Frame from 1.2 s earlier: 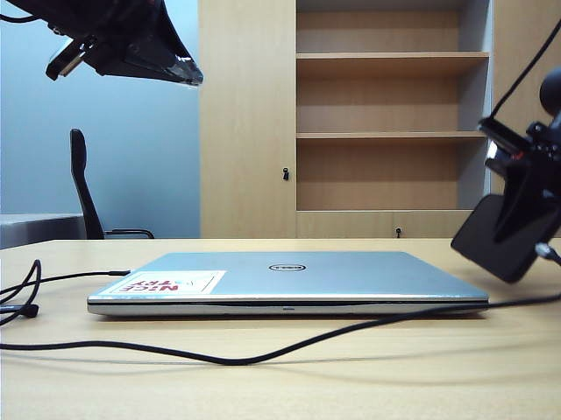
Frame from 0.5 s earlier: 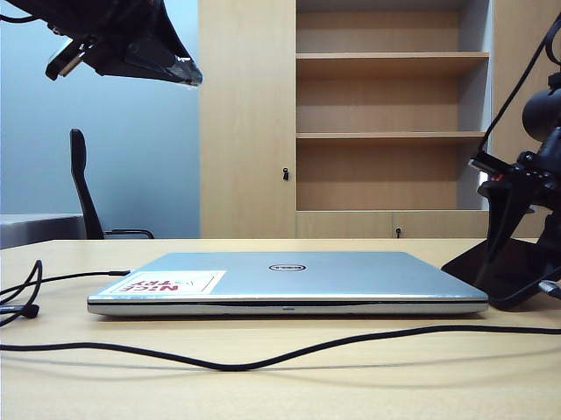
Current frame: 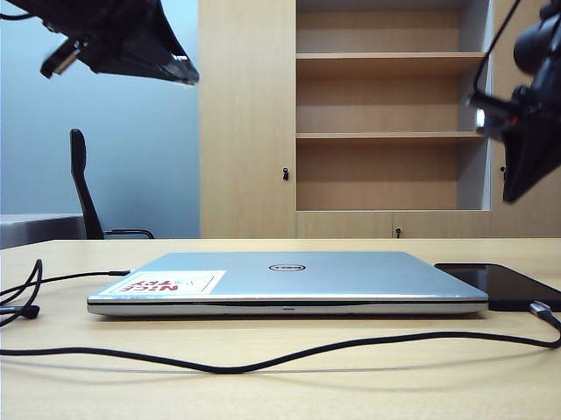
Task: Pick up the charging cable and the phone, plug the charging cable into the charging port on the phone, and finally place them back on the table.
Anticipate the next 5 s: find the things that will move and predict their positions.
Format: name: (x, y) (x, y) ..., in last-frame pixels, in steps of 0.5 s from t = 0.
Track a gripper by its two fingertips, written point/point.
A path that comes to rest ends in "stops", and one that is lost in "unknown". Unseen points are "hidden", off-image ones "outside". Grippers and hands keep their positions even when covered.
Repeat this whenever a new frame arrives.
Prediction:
robot's left gripper: (197, 78)/(200, 76) (163, 57)/(166, 55) (107, 68)/(110, 65) (67, 107)/(70, 105) (64, 152)/(66, 150) (60, 117)/(63, 116) outside outside stops
robot's right gripper: (511, 204)/(513, 205) (493, 88)/(496, 89) (528, 48)/(530, 49) outside outside outside outside outside outside outside outside

